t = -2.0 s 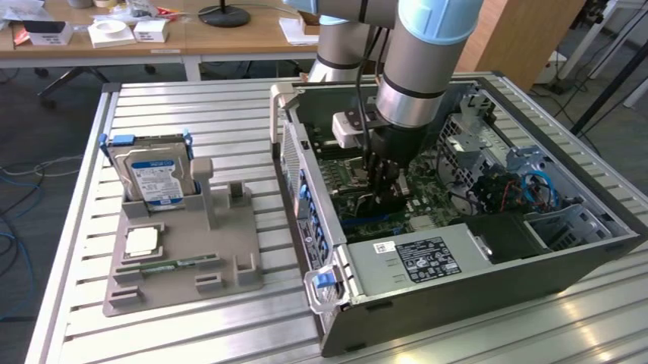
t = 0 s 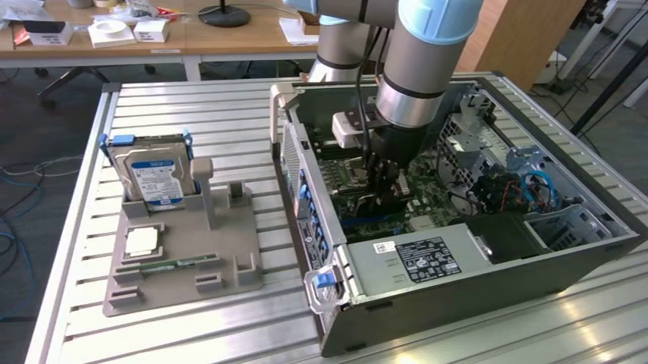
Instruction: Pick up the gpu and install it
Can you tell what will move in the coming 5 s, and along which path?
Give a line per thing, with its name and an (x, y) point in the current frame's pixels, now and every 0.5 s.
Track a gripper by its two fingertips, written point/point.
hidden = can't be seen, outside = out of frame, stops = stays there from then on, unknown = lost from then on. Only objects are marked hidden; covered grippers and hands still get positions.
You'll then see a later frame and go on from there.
gripper: (370, 196)/(375, 207) (371, 194)/(376, 205) (373, 188)/(378, 199) (375, 180)/(381, 191) (378, 171)/(384, 182) (380, 164)/(387, 175) (382, 161)/(388, 172) (382, 161)/(388, 172) (382, 161)/(388, 172) (383, 163)/(386, 170) (385, 166)/(385, 166)

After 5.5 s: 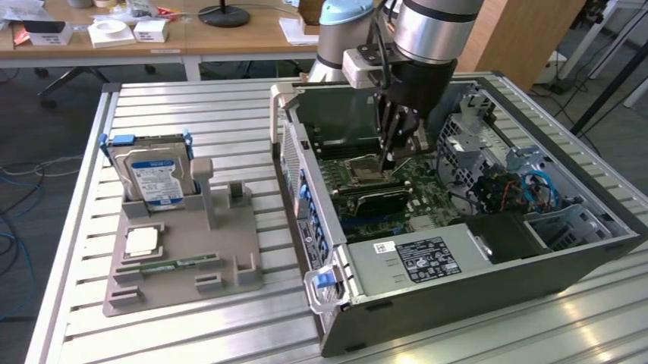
gripper: (385, 166)/(385, 166) (383, 170)/(383, 170) (382, 174)/(382, 174) (381, 177)/(381, 177) (380, 181)/(380, 181) (379, 183)/(379, 183) (379, 183)/(379, 184) (378, 186)/(378, 187) stops

